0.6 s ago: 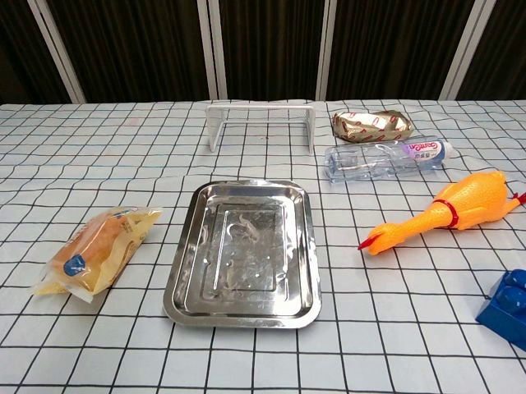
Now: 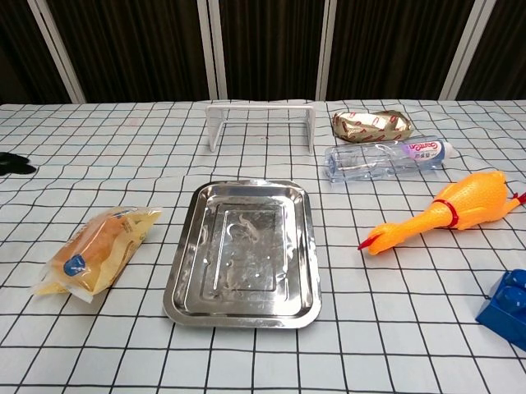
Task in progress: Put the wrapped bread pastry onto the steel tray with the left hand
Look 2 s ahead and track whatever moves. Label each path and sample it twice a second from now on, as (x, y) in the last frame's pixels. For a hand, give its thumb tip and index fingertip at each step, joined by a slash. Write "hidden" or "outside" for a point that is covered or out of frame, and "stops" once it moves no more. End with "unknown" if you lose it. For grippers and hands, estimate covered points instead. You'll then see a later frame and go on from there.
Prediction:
wrapped bread pastry: (99, 251) (99, 251) (93, 248) (172, 201) (245, 227)
left robot hand: (0, 254)/(36, 170) (76, 297)/(137, 204) (72, 279)/(125, 214) (150, 234)/(201, 163) (230, 257)/(279, 171)

